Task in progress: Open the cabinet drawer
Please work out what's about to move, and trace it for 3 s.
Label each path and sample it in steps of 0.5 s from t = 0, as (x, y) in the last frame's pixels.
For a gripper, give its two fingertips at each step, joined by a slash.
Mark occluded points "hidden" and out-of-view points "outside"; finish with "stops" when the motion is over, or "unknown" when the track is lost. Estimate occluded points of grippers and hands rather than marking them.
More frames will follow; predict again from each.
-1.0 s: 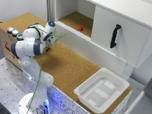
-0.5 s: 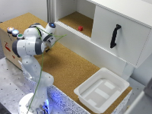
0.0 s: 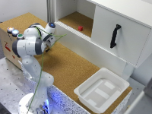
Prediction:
wooden drawer with black handle: (31, 43) (31, 43) (32, 43) (34, 45) (37, 48) (40, 50) (42, 52)
gripper: (47, 45)/(43, 41) (45, 43)/(44, 41) (46, 44)/(45, 42) (51, 46)/(50, 45) (55, 49)/(54, 47) (59, 52)/(58, 50) (61, 54)/(60, 51)

